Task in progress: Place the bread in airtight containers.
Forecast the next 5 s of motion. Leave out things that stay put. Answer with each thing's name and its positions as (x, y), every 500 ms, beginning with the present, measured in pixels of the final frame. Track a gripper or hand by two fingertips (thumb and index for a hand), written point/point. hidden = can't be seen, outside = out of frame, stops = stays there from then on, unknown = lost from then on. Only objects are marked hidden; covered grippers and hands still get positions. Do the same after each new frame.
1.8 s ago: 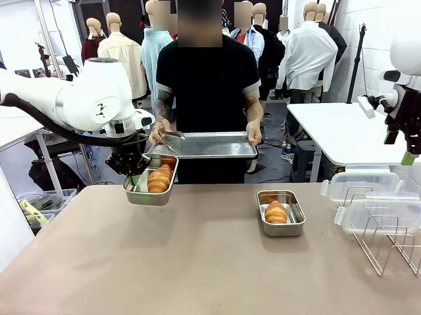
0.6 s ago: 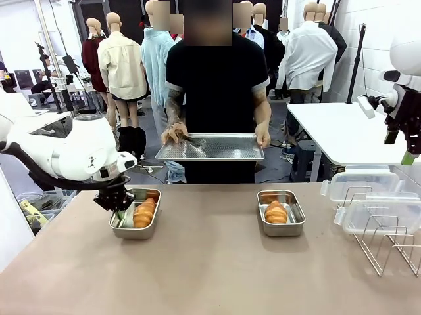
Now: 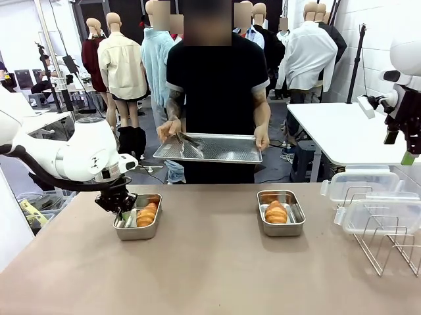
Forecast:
flat metal tray: (209, 148) (208, 148) (207, 148) (206, 148) (206, 148) (209, 147) (236, 140) (299, 126) (338, 128) (362, 136) (362, 137)
metal tongs: (188, 143) (187, 143) (187, 142) (186, 142) (185, 142) (187, 142) (213, 137) (287, 126) (345, 129) (368, 138) (366, 140)
hand on the left: (178, 133)/(169, 136) (177, 132)/(169, 136) (177, 132)/(168, 136) (177, 132)/(168, 137) (176, 132)/(168, 137) (177, 132)/(169, 136) (200, 129)/(196, 137) (273, 123)/(275, 134) (339, 127)/(345, 137) (368, 139)/(373, 147) (366, 140)/(373, 148)
hand on the right: (259, 145)/(261, 151) (258, 145)/(260, 151) (257, 146)/(260, 151) (256, 146)/(259, 151) (256, 146)/(259, 151) (258, 143)/(261, 149) (267, 132)/(276, 137) (287, 114)/(304, 116) (315, 115)/(328, 116) (335, 124)/(343, 125) (336, 124)/(345, 125)
robot's left gripper: (125, 219)/(122, 219) (131, 210)/(114, 210) (132, 193)/(105, 192) (110, 185)/(82, 183) (51, 173)/(19, 173) (39, 174)/(7, 175) stops

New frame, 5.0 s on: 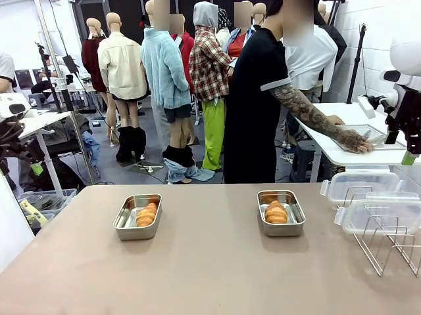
hand on the left: (366, 140)/(373, 148) (232, 172)/(228, 180) (190, 179)/(187, 187) (180, 179)/(178, 187) (184, 179)/(182, 187) (190, 180)/(187, 188) (192, 180)/(189, 188) stops
hand on the right: (336, 124)/(345, 125) (281, 163)/(287, 165) (257, 177)/(261, 182) (248, 182)/(252, 188) (254, 181)/(258, 188) (262, 181)/(266, 188) stops
robot's right gripper: (390, 145)/(405, 164) (390, 145)/(405, 164) (390, 145)/(405, 164) (390, 145)/(405, 164) (390, 145)/(405, 164) (377, 168)/(393, 190) (374, 184)/(387, 205) (371, 190)/(381, 209) (369, 196)/(377, 212) (371, 203)/(374, 209) (371, 205)/(372, 207)

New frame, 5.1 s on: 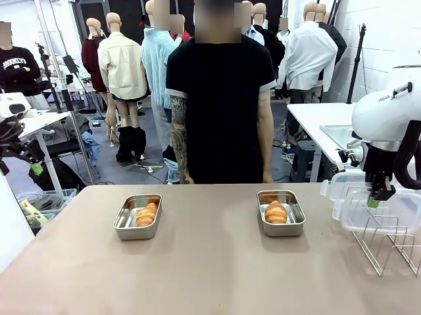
clear plastic lid: (381, 211) (381, 210) (383, 182) (345, 127) (314, 86) (307, 100) (307, 100) (307, 100) (296, 109) (286, 118) (265, 131)
hand on the left: (193, 180)/(190, 188) (193, 180)/(189, 188) (192, 180)/(189, 188) (192, 180)/(188, 188) (203, 168)/(201, 176) (261, 106)/(262, 115) (273, 102)/(277, 110) (285, 98)/(291, 105) (276, 106)/(281, 113) (266, 115)/(270, 122) (246, 123)/(247, 134)
hand on the right: (264, 181)/(267, 188) (263, 181)/(266, 188) (262, 181)/(266, 188) (262, 181)/(266, 188) (270, 171)/(277, 179) (309, 125)/(324, 136) (314, 122)/(327, 135) (318, 119)/(330, 133) (307, 128)/(318, 141) (296, 137)/(306, 149) (276, 138)/(287, 148)
robot's right gripper: (371, 206)/(372, 207) (372, 205)/(372, 206) (377, 173)/(378, 175) (333, 105)/(332, 106) (305, 76)/(304, 77) (301, 91)/(300, 92) (301, 91)/(300, 92) (301, 91)/(300, 92) (312, 89)/(307, 93) (356, 101)/(367, 112) (371, 121)/(389, 136)

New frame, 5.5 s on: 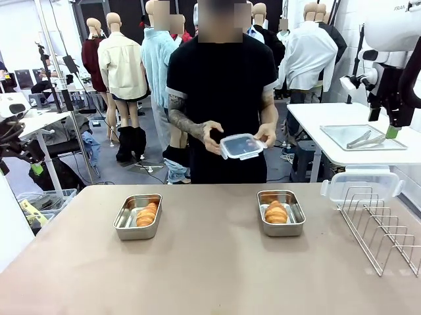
clear plastic lid: (242, 146) (219, 144) (212, 148) (224, 150) (237, 153) (266, 185) (281, 205) stops
hand on the left: (222, 131)/(221, 148) (205, 142)/(200, 150) (197, 144)/(191, 152) (210, 146)/(203, 154) (222, 147)/(215, 155) (248, 179)/(240, 185) (261, 198)/(253, 205) (262, 200)/(254, 211) (265, 200)/(259, 215) (269, 201)/(264, 216) (269, 202)/(264, 217)
hand on the right: (255, 137)/(265, 146) (236, 139)/(241, 146) (229, 141)/(234, 150) (241, 145)/(248, 153) (253, 148)/(261, 156) (280, 179)/(294, 185) (292, 199)/(311, 205) (293, 200)/(307, 209) (282, 192)/(295, 199) (266, 182)/(283, 185) (265, 183)/(282, 187)

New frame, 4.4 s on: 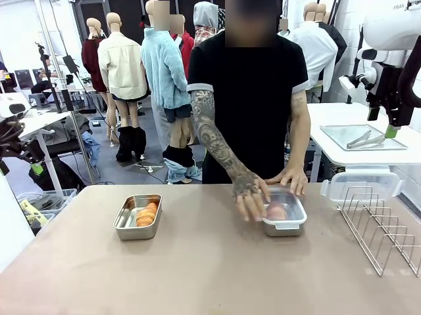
hand on the left: (269, 200)/(264, 216) (269, 202)/(264, 217) (269, 204)/(263, 217) (255, 202)/(249, 214) (221, 194)/(216, 203) (187, 186)/(184, 193) (178, 182)/(175, 189) (185, 182)/(181, 189) (188, 182)/(185, 189) stops
hand on the right: (266, 182)/(283, 185) (266, 183)/(282, 187) (265, 183)/(282, 189) (263, 183)/(278, 190) (259, 183)/(269, 189) (255, 182)/(261, 189) (255, 182)/(259, 188) (258, 182)/(262, 188) stops
robot's right gripper: (373, 121)/(388, 137) (373, 121)/(388, 137) (373, 121)/(388, 137) (373, 121)/(388, 137) (373, 121)/(388, 137) (373, 121)/(388, 137) (372, 121)/(387, 137) (366, 135)/(379, 152) (362, 152)/(373, 167) (354, 163)/(365, 176) (351, 167)/(360, 179)

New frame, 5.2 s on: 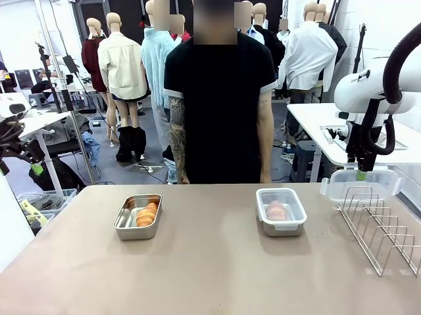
clear plastic lid: (362, 184) (360, 182) (360, 172) (360, 163) (351, 139) (328, 112) (318, 104) (318, 105) (317, 106) (295, 117) (259, 135)
hand on the left: (188, 182)/(185, 189) (188, 182)/(185, 189) (188, 182)/(185, 189) (188, 182)/(184, 189) (195, 178)/(193, 185) (220, 158)/(220, 167) (269, 118)/(271, 129) (292, 113)/(299, 116) (291, 113)/(298, 116) (271, 118)/(275, 121) (238, 125)/(238, 128)
hand on the right: (261, 182)/(264, 188) (261, 182)/(264, 188) (260, 182)/(264, 188) (260, 182)/(264, 188) (269, 180)/(273, 186) (293, 163)/(297, 173) (314, 113)/(322, 137) (315, 120)/(323, 129) (314, 122)/(322, 131) (296, 127)/(301, 135) (266, 133)/(267, 141)
robot's right gripper: (350, 169)/(359, 180) (352, 174)/(356, 179) (354, 176)/(354, 177) (354, 167)/(355, 168) (351, 133)/(352, 134) (321, 103)/(321, 104) (314, 98)/(315, 99) (313, 98)/(314, 99) (313, 98)/(314, 99) (328, 87)/(334, 95) (358, 102)/(373, 114)

